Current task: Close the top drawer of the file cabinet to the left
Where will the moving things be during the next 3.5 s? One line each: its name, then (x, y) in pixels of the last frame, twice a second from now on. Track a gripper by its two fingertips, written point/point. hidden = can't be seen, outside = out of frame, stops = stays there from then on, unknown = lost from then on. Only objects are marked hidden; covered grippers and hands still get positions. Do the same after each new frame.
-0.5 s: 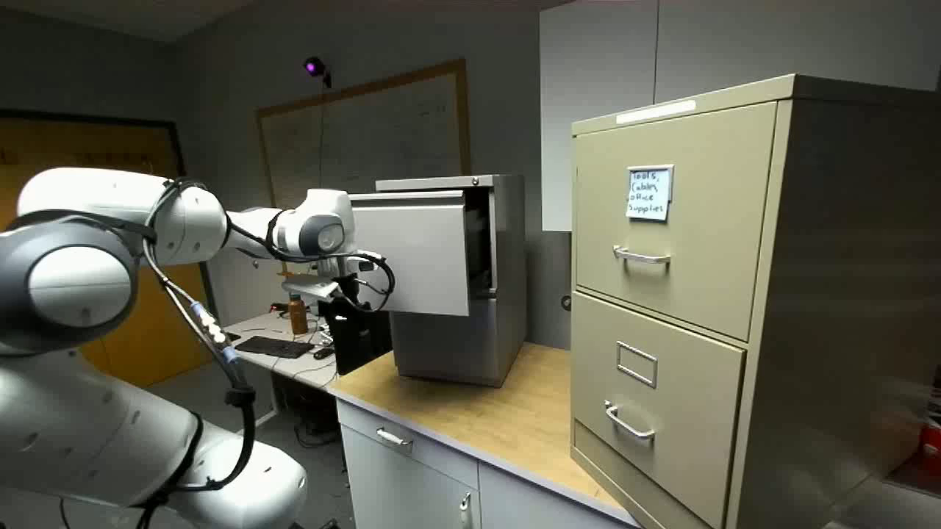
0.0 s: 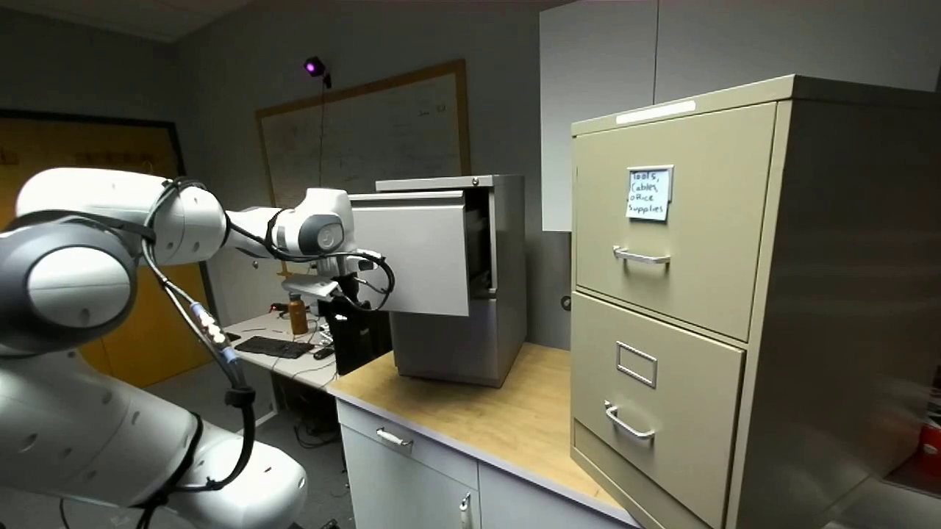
black robot gripper: (343, 319)/(365, 313) (343, 319)/(365, 313) (343, 316)/(366, 311) (349, 298)/(368, 297) (357, 274)/(371, 274) (372, 245)/(379, 240) (384, 234)/(390, 229) (391, 231)/(396, 226)

